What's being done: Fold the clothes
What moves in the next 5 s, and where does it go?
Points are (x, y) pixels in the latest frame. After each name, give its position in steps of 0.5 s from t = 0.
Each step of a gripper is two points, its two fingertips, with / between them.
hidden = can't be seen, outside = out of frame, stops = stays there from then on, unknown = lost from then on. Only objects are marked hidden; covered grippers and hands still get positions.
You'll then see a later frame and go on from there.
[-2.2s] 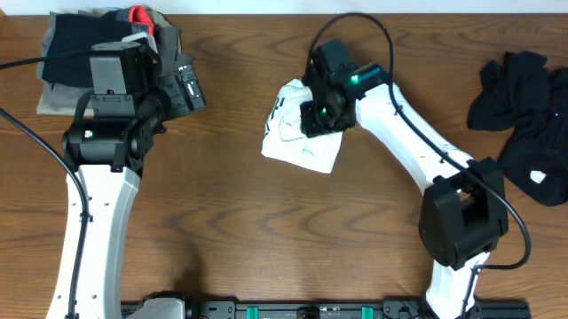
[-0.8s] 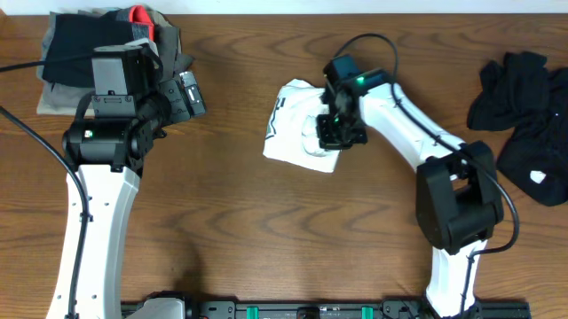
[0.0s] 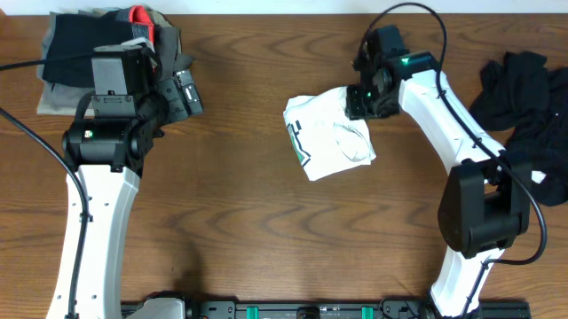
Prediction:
folded white printed shirt: (329, 134) (329, 133) (331, 129) (339, 109) (343, 101) (343, 101) (346, 105) (350, 110) stops
robot's left gripper: (143, 96)/(191, 84) (142, 96)/(190, 84) (142, 96)/(190, 84) (142, 96)/(190, 84) (142, 96)/(190, 84) (142, 96)/(190, 84) (143, 98)/(191, 86) (143, 98)/(191, 86) (149, 101)/(196, 89) (259, 80)/(300, 91) (359, 94)/(393, 120)
robot's right gripper: (344, 111)/(359, 111) (319, 121)/(328, 119) (323, 81)/(323, 81) (345, 83)/(358, 81) (345, 85)/(366, 90) (318, 81)/(340, 90) (343, 106)/(343, 106) (349, 116)/(360, 120) (364, 106)/(387, 113) (407, 67)/(445, 84) (476, 66)/(512, 93)

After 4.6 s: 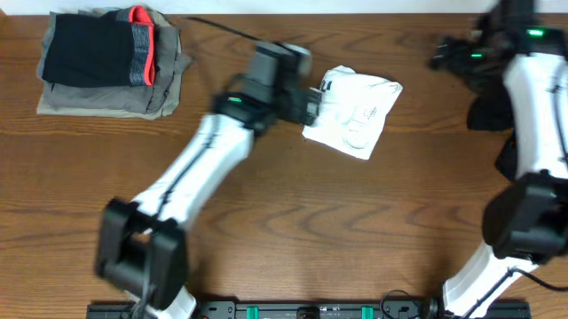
folded white printed shirt: (351, 112) (351, 112) (351, 112) (339, 107) (318, 100) (298, 93) (289, 90) (289, 90) (289, 90) (294, 90) (274, 85)
robot's left gripper: (287, 87)/(326, 102) (374, 98)/(406, 127) (371, 110)/(399, 140) (352, 121)/(378, 150) (302, 104)/(329, 130) (309, 92)/(336, 118) (296, 79)/(326, 100) (305, 89)/(330, 108) (308, 98)/(331, 116) (319, 101)/(320, 102) (293, 80)/(294, 81)
robot's right gripper: (435, 63)/(473, 84) (476, 66)/(512, 93) (471, 64)/(507, 91) (457, 60)/(494, 84) stops

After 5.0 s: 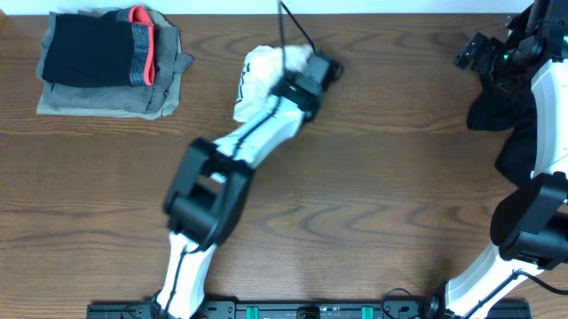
folded white printed shirt: (274, 85) (233, 34) (120, 24) (65, 33) (69, 39) (81, 38) (86, 37) (88, 38) stops
robot's left gripper: (293, 80)/(294, 81) (231, 16)/(232, 16) outside outside (66, 15)/(67, 16) (118, 3)/(145, 11) (92, 4)/outside (46, 23)/outside (77, 47)/(104, 23) (62, 12)/outside (52, 50)/(99, 21)
robot's right gripper: (457, 58)/(494, 81) (451, 56)/(489, 78) (430, 54)/(469, 72) (415, 68)/(454, 83) (407, 73)/(446, 87) (406, 71)/(445, 85) (406, 69)/(445, 83) (397, 68)/(436, 80) (396, 64)/(436, 77) (396, 40)/(437, 47) (404, 20)/(450, 18)

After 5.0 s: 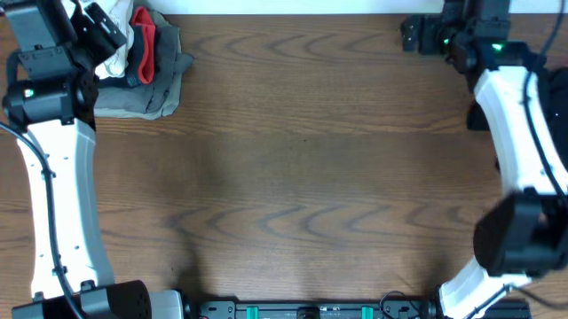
robot's left gripper: (52, 50)/(99, 21) (60, 68)/(106, 40) (60, 69)/(107, 40) (60, 69)/(107, 40) (60, 69)/(107, 40) (60, 69)/(107, 40) (60, 69)/(107, 40) (60, 69)/(107, 40) (60, 69)/(107, 40) (61, 70)/(107, 42) (63, 65)/(111, 37)
robot's right gripper: (404, 20)/(450, 18) outside (421, 2)/outside (410, 87)/(465, 76) (392, 145)/(439, 132) (394, 170)/(441, 158) (398, 176)/(445, 167) (401, 182)/(449, 174) (398, 184)/(444, 177) stops

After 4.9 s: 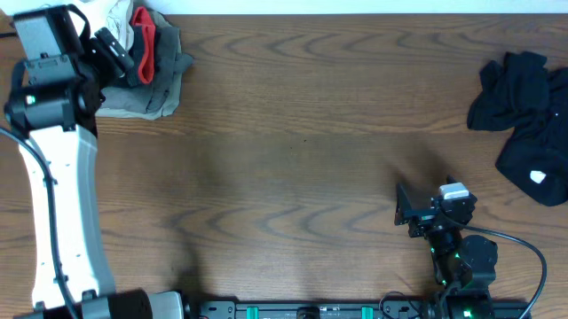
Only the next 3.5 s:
robot's left gripper: (62, 72)/(109, 44) (88, 110)/(142, 95) (127, 159)/(177, 155) (135, 176)/(184, 172) (137, 183)/(185, 180) stops

